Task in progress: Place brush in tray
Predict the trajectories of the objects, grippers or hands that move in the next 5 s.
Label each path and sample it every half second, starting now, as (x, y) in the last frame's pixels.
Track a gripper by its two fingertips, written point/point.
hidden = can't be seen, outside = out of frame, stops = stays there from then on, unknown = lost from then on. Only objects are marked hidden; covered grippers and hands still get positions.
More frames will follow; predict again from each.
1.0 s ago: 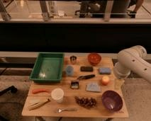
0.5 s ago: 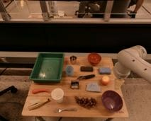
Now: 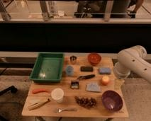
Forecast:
robot's right gripper: (116, 87)/(112, 71) (116, 87)/(112, 71) (116, 88)/(112, 71) (109, 88)/(104, 72) (105, 88)/(100, 72) (102, 89)/(97, 73) (97, 89)/(92, 74) (94, 88)/(89, 73) (91, 87)/(86, 73) (90, 87)/(86, 72) (89, 86)/(84, 72)

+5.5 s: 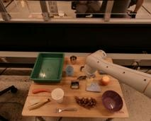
black-handled brush: (82, 80) (82, 80) (82, 80) (82, 80) (81, 79) (80, 76) (79, 70) (73, 65) (67, 64) (65, 64) (64, 64)
robot's right gripper: (87, 85)/(82, 71) (84, 84)/(78, 71) (82, 84)/(76, 72) (83, 83)/(77, 71) (82, 80)/(80, 74) (81, 75)/(81, 74) (81, 69)/(81, 68) (73, 62)/(73, 62) (60, 59)/(60, 58) (50, 58)/(49, 57) (51, 58)/(51, 58)

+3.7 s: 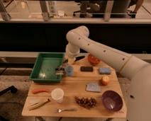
black-handled brush: (68, 64) (66, 64) (65, 64) (63, 64) (61, 65) (59, 65) (58, 65) (56, 65) (54, 65) (53, 65) (51, 65)
robot's right gripper: (68, 61)/(68, 60) (56, 57)/(55, 57) (49, 58)/(49, 57) (51, 59)/(51, 58) (51, 59)/(50, 59) (50, 60)/(50, 60) (51, 61)/(50, 60) (51, 62)/(50, 61) (51, 63)/(50, 62) (53, 66)/(49, 60) (53, 65)/(50, 61)

